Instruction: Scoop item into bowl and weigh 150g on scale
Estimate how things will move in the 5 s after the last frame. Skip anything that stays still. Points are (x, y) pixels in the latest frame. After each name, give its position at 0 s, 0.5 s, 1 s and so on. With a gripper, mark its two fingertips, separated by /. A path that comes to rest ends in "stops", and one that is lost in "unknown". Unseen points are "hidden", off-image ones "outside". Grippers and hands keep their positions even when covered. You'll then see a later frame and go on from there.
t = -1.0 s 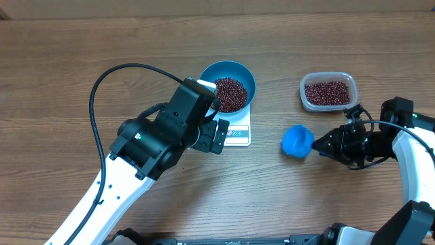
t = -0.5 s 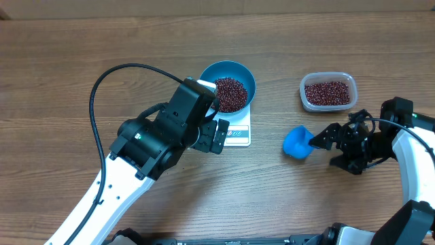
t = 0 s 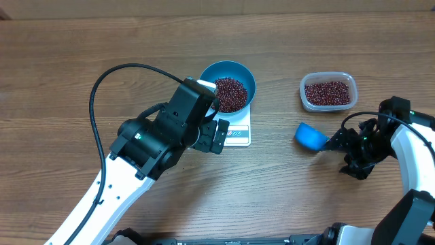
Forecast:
blue plastic scoop: (319, 140) (318, 150) stops
robot's left gripper: (183, 117)/(221, 129) (183, 117)/(221, 129) (183, 117)/(221, 129) (183, 117)/(221, 129) (183, 117)/(221, 129) (186, 111)/(225, 118) (128, 126)/(162, 121) (108, 137)/(140, 131) (115, 147)/(145, 139) stops
robot's right gripper: (322, 151)/(340, 170) (324, 126)/(344, 142) (296, 99)/(327, 102) stops

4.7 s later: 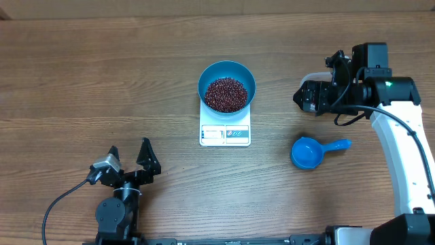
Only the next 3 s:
robot's right gripper: (296, 99)/(328, 102) (300, 98)/(333, 101) (320, 108)/(362, 102) (311, 133)/(350, 127) (309, 139)/(345, 134) stops

